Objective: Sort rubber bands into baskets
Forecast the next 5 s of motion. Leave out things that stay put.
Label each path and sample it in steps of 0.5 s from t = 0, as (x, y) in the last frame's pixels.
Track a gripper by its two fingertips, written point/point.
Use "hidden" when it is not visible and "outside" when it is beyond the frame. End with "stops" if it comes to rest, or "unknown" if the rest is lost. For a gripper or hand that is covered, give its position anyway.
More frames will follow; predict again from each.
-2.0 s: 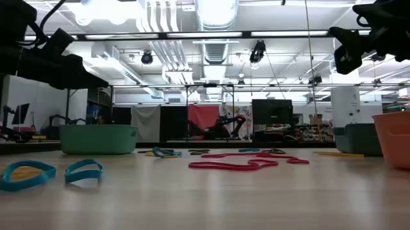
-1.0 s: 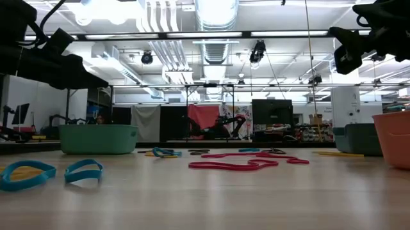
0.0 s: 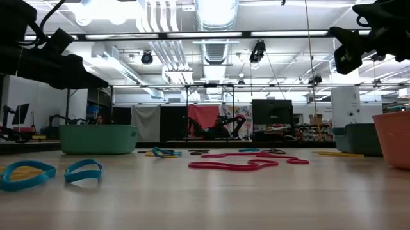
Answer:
black rubber band: (156, 151) (156, 151) (156, 151) (156, 151) (156, 151) (156, 151) (156, 151) (156, 151) (156, 151) (159, 136) (164, 111)
robot's left gripper: (104, 85)/(107, 85) (104, 85)/(107, 85) (108, 77)/(111, 73) (108, 70)/(110, 64) (117, 58)/(119, 54) (138, 62)/(139, 61) (166, 96)/(166, 96) (171, 135)/(170, 136) (169, 148)/(168, 150) (167, 151)/(167, 151) (175, 137)/(175, 137)
robot's right gripper: (347, 22)/(329, 40) (347, 22)/(329, 40) (343, 9)/(326, 26) (308, 38)/(304, 50) (286, 46)/(288, 56) (280, 57)/(285, 64) (283, 64)/(288, 70) stops

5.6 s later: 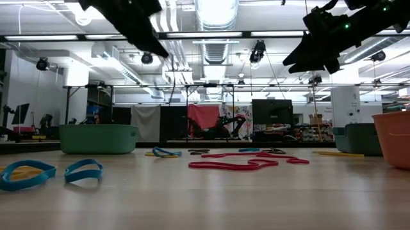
black rubber band: (171, 80) (127, 77) (123, 92) (119, 106) (115, 121) hidden hidden hidden hidden hidden hidden
robot's left gripper: (166, 55)/(166, 55) (129, 54)/(129, 54) (114, 77)/(114, 77) (108, 92)/(108, 92) (120, 108)/(120, 108) (102, 119)/(102, 119) (87, 121)/(87, 121) (98, 122)/(98, 122) (110, 129)/(110, 129) (91, 133)/(91, 133) (109, 128)/(109, 128)
robot's right gripper: (283, 65)/(289, 71) (284, 66)/(289, 71) (284, 66)/(289, 72) (284, 66)/(289, 72) (284, 67)/(289, 73) (284, 68)/(290, 73) (284, 68)/(290, 74) (285, 70)/(290, 75) (287, 76)/(293, 81) stops

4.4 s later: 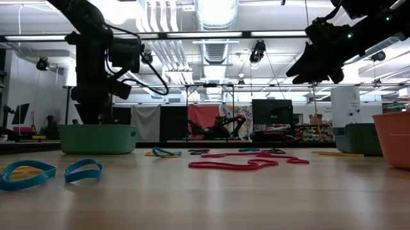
robot's left gripper: (91, 136)/(91, 136) (109, 126)/(109, 126) (96, 141)/(96, 141) (100, 139)/(100, 140) (100, 126)/(98, 128) (148, 84)/(148, 82) (158, 82)/(159, 80) (166, 69)/(166, 68) stops
robot's right gripper: (287, 77)/(293, 82) (287, 77)/(293, 82) (287, 77)/(293, 82) (287, 77)/(293, 82) (287, 77)/(293, 82) (287, 76)/(293, 82) (287, 75)/(293, 80) (268, 73)/(272, 79) (249, 107)/(250, 107) (239, 132)/(240, 129) (242, 155)/(243, 150)

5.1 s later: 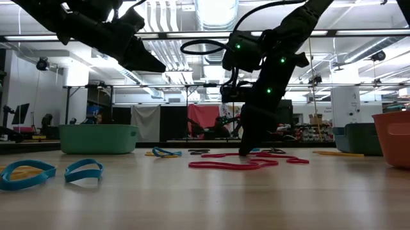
red rubber band: (235, 155) (236, 154) (234, 147) (280, 109) (337, 63) (373, 35) (404, 31) hidden hidden hidden hidden
robot's right gripper: (242, 158)/(243, 153) (243, 159)/(243, 158) (239, 143)/(239, 143) (238, 78)/(238, 78) (283, 3)/(283, 4) outside outside outside outside outside outside

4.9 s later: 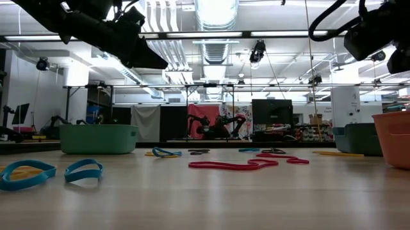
blue rubber band: (167, 153) (167, 153) (167, 153) (167, 153) (167, 153) (167, 153) (167, 153) (168, 152) (164, 135) (154, 111) hidden
robot's left gripper: (166, 67)/(167, 65) (167, 66)/(168, 64) (162, 72)/(162, 68) (159, 86)/(159, 81) (158, 125)/(159, 124) (157, 138)/(159, 138) (158, 147)/(158, 148) (158, 154)/(158, 155) (159, 149)/(159, 149) (121, 82)/(121, 82) outside
robot's right gripper: outside (363, 93)/(362, 93) (291, 87)/(291, 87) (275, 91)/(275, 91) stops

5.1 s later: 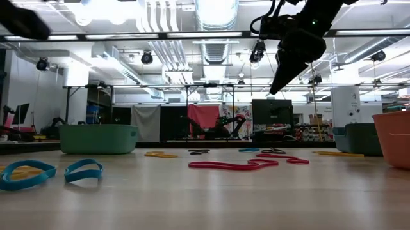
robot's left gripper: outside outside outside outside (48, 41)/(35, 35) (119, 66)/(116, 65) (151, 66)/(149, 66) (152, 76)/(150, 76) (153, 83)/(152, 83) (139, 94)/(138, 94) (145, 93)/(144, 93)
robot's right gripper: (272, 92)/(272, 92) (272, 92)/(272, 92) (272, 92)/(272, 92) (272, 92)/(272, 92) (263, 87)/(263, 87) (255, 84)/(255, 84) (254, 89)/(254, 89) (261, 96)/(262, 96) (264, 100)/(264, 100) (263, 101)/(264, 101) (257, 98)/(257, 99)

